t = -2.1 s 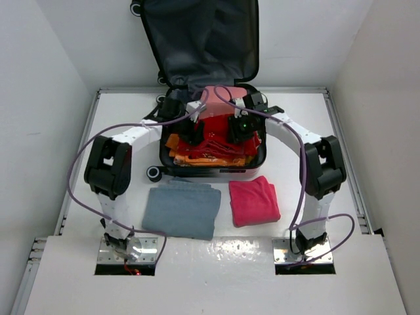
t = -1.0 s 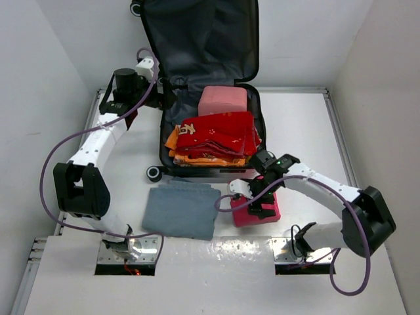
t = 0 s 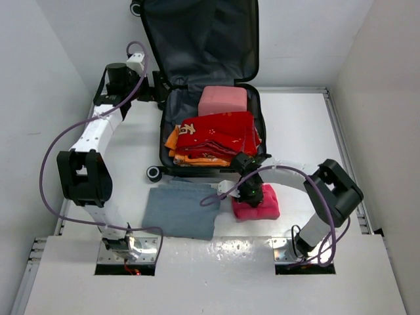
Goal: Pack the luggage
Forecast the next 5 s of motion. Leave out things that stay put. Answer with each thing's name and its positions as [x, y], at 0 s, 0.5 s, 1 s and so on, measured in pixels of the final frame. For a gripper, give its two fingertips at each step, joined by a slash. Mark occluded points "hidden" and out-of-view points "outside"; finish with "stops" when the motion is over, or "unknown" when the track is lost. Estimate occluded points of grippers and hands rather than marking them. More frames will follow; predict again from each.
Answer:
bright pink towel: [255, 201] [220, 145] [188, 96] [180, 105] [181, 107] stops
robot's left gripper: [148, 88]/[167, 91] [147, 85]/[165, 87] [130, 95]/[149, 94] [130, 100]/[149, 99] [152, 85]/[165, 87] [179, 107]/[190, 108] [183, 113]/[199, 115] [150, 67]/[168, 87] [176, 182]/[168, 207] [195, 207]/[181, 229] [196, 217]/[183, 239]
robot's right gripper: [254, 203]/[254, 203] [213, 137]/[213, 135] [189, 94]/[190, 93] [179, 99]/[189, 93] [189, 83]/[203, 77] [243, 65]/[259, 64] [247, 75]/[263, 74] [246, 100]/[261, 97] [264, 134]/[280, 132] [269, 146]/[286, 144] [271, 149]/[288, 145]

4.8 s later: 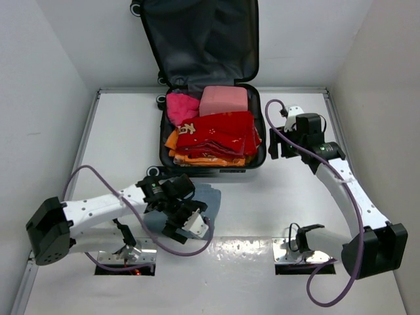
folded blue jeans: [182, 210] [182, 210] [183, 208] [192, 199] [203, 178] [208, 155] [212, 140] [216, 129] [218, 125] [217, 126] [216, 127]
red patterned cloth: [217, 135] [217, 135] [217, 135] [217, 135] [217, 135] [219, 133] [222, 128] stops
robot's left gripper: [196, 217]/[182, 238] [193, 217]/[184, 239] [191, 219]/[186, 234] [197, 211]/[197, 212] [204, 168]/[204, 169] [210, 124]/[210, 124] [212, 119]/[212, 119] [220, 100]/[220, 101] [220, 95]/[221, 113] [178, 35]/[197, 54] [106, 21]/[123, 20]
robot's right gripper: [270, 149]/[288, 146] [273, 151]/[291, 146] [275, 153]/[292, 149] [273, 153]/[289, 149] [267, 155]/[281, 152] [264, 140]/[278, 136] [266, 139]/[280, 136] [266, 136]/[280, 134] [265, 136]/[280, 133] [260, 127]/[270, 125] [230, 127]/[234, 124]

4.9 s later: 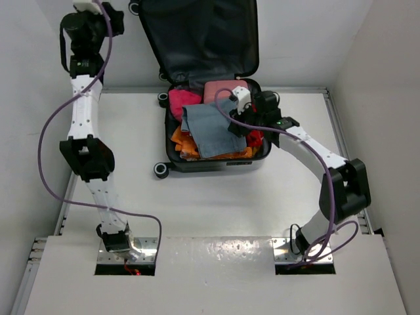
space-print suitcase: [209, 85] [209, 85] [209, 85] [210, 86] [217, 101] [221, 113] [219, 118] [215, 119] [214, 120] [221, 123] [210, 122]
robot's left gripper: [107, 11]/[123, 12] [129, 34]/[142, 32] [141, 31]/[152, 31] [149, 31]/[149, 31] [153, 49]/[153, 49] [128, 97]/[144, 119] [111, 94]/[131, 106] [132, 108]/[151, 115] [151, 109]/[167, 112] [175, 94]/[188, 97] [94, 54]/[116, 52]
robot's right gripper: [230, 127]/[234, 124] [237, 126]/[242, 122] [241, 120]/[247, 116] [247, 120]/[253, 116] [276, 114]/[284, 112] [311, 117]/[322, 118] [285, 119]/[294, 119] [267, 133]/[275, 131] [279, 146]/[286, 145] [286, 162]/[287, 162] [254, 169]/[254, 169]

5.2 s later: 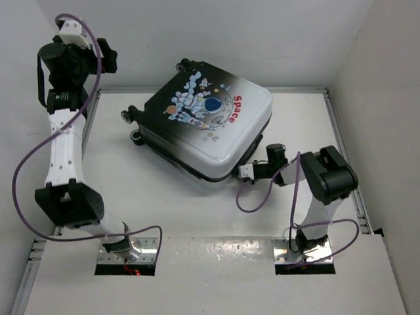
space-print suitcase: [203, 121] [180, 117] [180, 117] [180, 117] [179, 117] [178, 116] [188, 118] [207, 121] [225, 124] [236, 134] [243, 135]
robot's left gripper: [87, 50]/[114, 52] [171, 93]/[185, 112] [220, 144]/[227, 161] [219, 151]/[229, 167] [217, 149]/[227, 166] [213, 152]/[221, 168] [226, 146]/[228, 150] [228, 160]/[227, 166] [236, 176]/[232, 180] [195, 183]/[179, 196] [189, 110]/[200, 135]
robot's right gripper: [233, 173]/[233, 173] [211, 167]/[211, 163] [284, 144]/[287, 141] [291, 158]/[294, 156] [291, 163]/[294, 161] [290, 166]/[293, 164] [291, 167]/[294, 166] [310, 168]/[312, 168] [311, 167]/[313, 167] [300, 168]/[303, 168] [290, 176]/[293, 174]

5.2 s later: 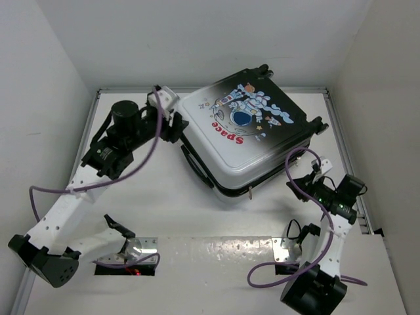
space-print suitcase: [245, 135] [245, 135] [245, 135] [246, 135] [246, 134] [239, 127] [238, 127] [236, 128] [231, 128] [222, 128] [214, 127]
robot's left gripper: [175, 111]/[189, 122] [175, 162]/[184, 159] [188, 164]/[196, 159] [191, 169]/[197, 166] [196, 165]/[197, 164] [183, 152]/[185, 151] [182, 153]/[184, 152] [181, 154]/[182, 153] [176, 155]/[178, 154] [169, 154]/[170, 153] [161, 155]/[163, 153]
robot's right gripper: [287, 181]/[289, 180] [297, 174]/[299, 173] [301, 175]/[303, 174] [302, 174]/[305, 173] [300, 175]/[302, 174] [280, 181]/[286, 179] [278, 174]/[286, 172] [274, 165]/[281, 164] [275, 164]/[276, 164] stops

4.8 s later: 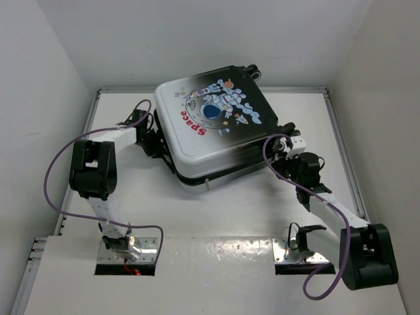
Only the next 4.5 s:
space-print suitcase: [217, 128] [212, 127] [208, 126] [200, 126] [194, 126] [194, 126] [194, 126] [194, 126] [194, 126] [191, 116]
robot's left gripper: [163, 155]/[165, 153] [158, 155]/[159, 154] [154, 155]/[155, 154] [150, 154]/[151, 153] [141, 152]/[143, 151] [142, 152]/[144, 151] [142, 152]/[144, 151] [142, 152]/[144, 151] [142, 152]/[144, 150] [140, 141]/[142, 140]
robot's right gripper: [274, 163]/[275, 163] [275, 160]/[276, 160] [274, 155]/[275, 155] [295, 141]/[295, 141] [282, 143]/[286, 144] [259, 160]/[264, 157] [251, 155]/[255, 152] [253, 150]/[256, 148] [254, 149]/[254, 148] [252, 140]/[252, 140]

